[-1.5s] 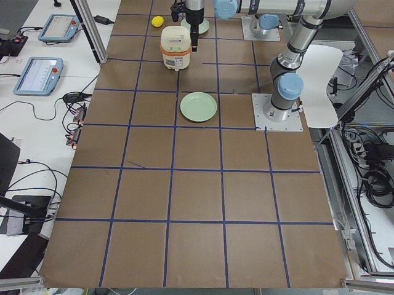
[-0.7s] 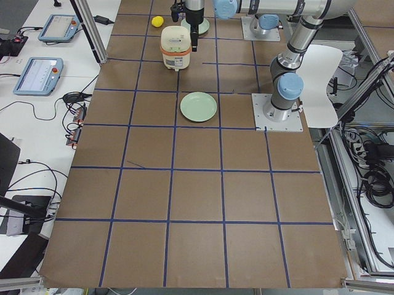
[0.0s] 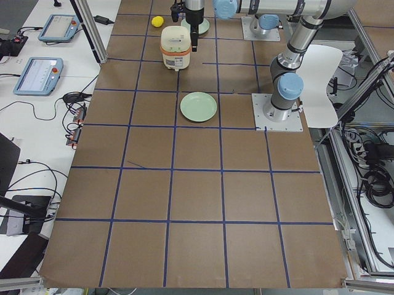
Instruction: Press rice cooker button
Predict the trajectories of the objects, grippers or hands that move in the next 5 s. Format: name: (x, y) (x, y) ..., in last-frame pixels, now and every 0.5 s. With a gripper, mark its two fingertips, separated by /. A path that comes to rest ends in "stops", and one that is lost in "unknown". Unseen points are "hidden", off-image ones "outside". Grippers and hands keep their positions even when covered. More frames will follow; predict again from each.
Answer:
robot's right gripper: outside outside outside outside outside (178, 5)/(178, 5) (176, 15)/(176, 15) (176, 20)/(176, 20) (176, 24)/(176, 24) (177, 26)/(177, 26) (177, 27)/(177, 27)

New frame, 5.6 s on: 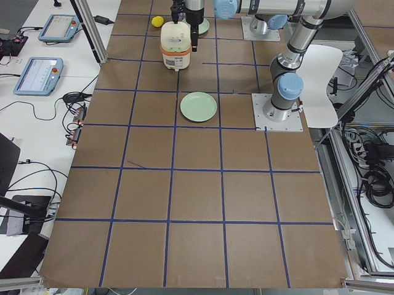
robot's right gripper: (176, 22)/(176, 22) (175, 11)/(175, 5) outside outside outside outside outside outside outside stops

